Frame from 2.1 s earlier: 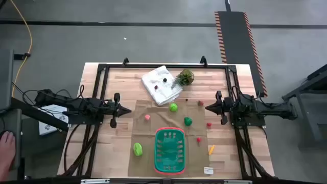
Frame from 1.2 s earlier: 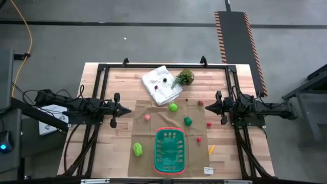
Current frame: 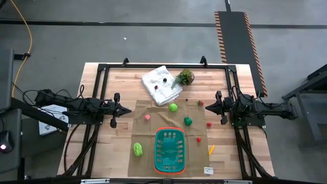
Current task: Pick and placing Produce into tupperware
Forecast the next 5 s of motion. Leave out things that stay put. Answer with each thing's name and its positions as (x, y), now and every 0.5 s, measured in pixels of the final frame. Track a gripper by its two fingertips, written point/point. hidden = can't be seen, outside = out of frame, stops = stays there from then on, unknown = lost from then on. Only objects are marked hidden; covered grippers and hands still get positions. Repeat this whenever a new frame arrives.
robot's left gripper: (132, 112)/(132, 112) (131, 112)/(131, 112) (131, 112)/(131, 112) (131, 112)/(131, 112) (131, 113)/(131, 113) (131, 103)/(131, 103) (121, 87)/(121, 87) (107, 76)/(107, 76) (106, 77)/(106, 77) (119, 92)/(119, 92) (130, 102)/(130, 102)
robot's right gripper: (205, 108)/(205, 108) (205, 108)/(205, 108) (205, 108)/(205, 108) (205, 108)/(205, 108) (204, 101)/(204, 101) (219, 79)/(219, 79) (233, 69)/(233, 69) (234, 61)/(234, 61) (227, 69)/(227, 69) (220, 86)/(220, 86) (216, 108)/(217, 107)

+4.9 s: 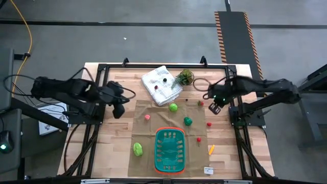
robot's left gripper: (129, 101)/(129, 101) (135, 104)/(135, 104) (137, 105)/(137, 105) stops
robot's right gripper: (217, 105)/(217, 104) (210, 121)/(213, 117) (211, 124)/(213, 119) (208, 125)/(209, 119) (213, 126)/(214, 120) (214, 124)/(214, 118) (213, 118)/(214, 112) (211, 125)/(212, 119) (212, 127)/(213, 121) (209, 128)/(210, 122) (209, 127)/(210, 122)

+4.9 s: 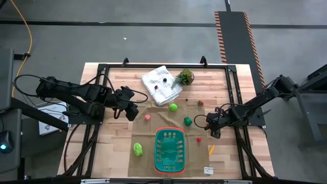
red raspberry: hidden hidden hidden hidden hidden (198, 112) (194, 110) (180, 120) (167, 128) (158, 131) hidden
robot's left gripper: (137, 106)/(137, 106) (137, 106)/(137, 106) (136, 106)/(136, 106) (136, 106)/(136, 106) (136, 106)/(136, 106) (136, 106)/(136, 106) (136, 106)/(136, 106) (143, 120)/(143, 120) (135, 133)/(135, 133) (124, 124)/(124, 124) (117, 110)/(117, 110)
robot's right gripper: (209, 128)/(210, 122) (208, 126)/(209, 123) (208, 126)/(209, 123) (205, 127)/(206, 124) (201, 123)/(201, 120) (197, 115)/(197, 112) (193, 112)/(193, 109) (179, 123)/(179, 120) (166, 130)/(166, 127) (158, 134)/(159, 131) (161, 140)/(163, 137)

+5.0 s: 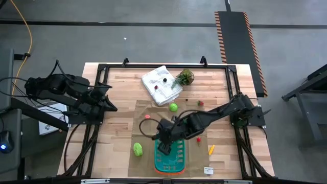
robot's left gripper: (117, 110)/(117, 110) (117, 110)/(117, 110) (117, 110)/(117, 110) (117, 110)/(117, 110) (116, 110)/(116, 110) (118, 107)/(118, 107) (119, 103)/(119, 103) (128, 98)/(128, 98) (145, 80)/(145, 80) (153, 73)/(153, 76) (155, 69)/(156, 73)
robot's right gripper: (161, 140)/(163, 137) (163, 146)/(165, 143) (169, 151)/(170, 149) (171, 150)/(172, 147) (169, 149)/(171, 145) (169, 130)/(172, 126) (185, 108)/(189, 106) (196, 91)/(201, 89) (194, 89)/(198, 87) (194, 95)/(197, 93) (193, 90)/(197, 89)

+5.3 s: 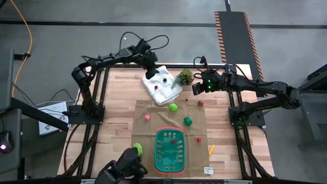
robot's left gripper: (157, 68)/(158, 72) (156, 71)/(157, 75) (159, 77)/(159, 81) stops

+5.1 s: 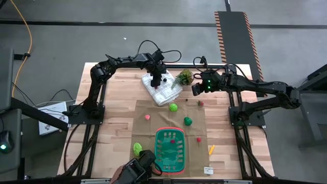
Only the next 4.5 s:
dark blackberry: (165, 80) (165, 80) (165, 80) (165, 80) (165, 80) (165, 79) (168, 73) (169, 78) (164, 96) (156, 109)
robot's left gripper: (161, 77)/(161, 80) (161, 77)/(161, 80) (161, 77)/(161, 80) (161, 78)/(161, 80) (161, 79)/(161, 79) (159, 80)/(159, 80) (164, 71)/(164, 71) (164, 74)/(164, 74) (161, 96)/(161, 96) (152, 107)/(152, 107)
robot's right gripper: (193, 88)/(196, 86) (193, 88)/(196, 86) (193, 87)/(196, 86) (193, 87)/(196, 86) (193, 87)/(196, 86) (193, 87)/(196, 86) (193, 87)/(196, 86) (192, 89)/(196, 87) (191, 90)/(194, 89) (196, 107)/(197, 104)

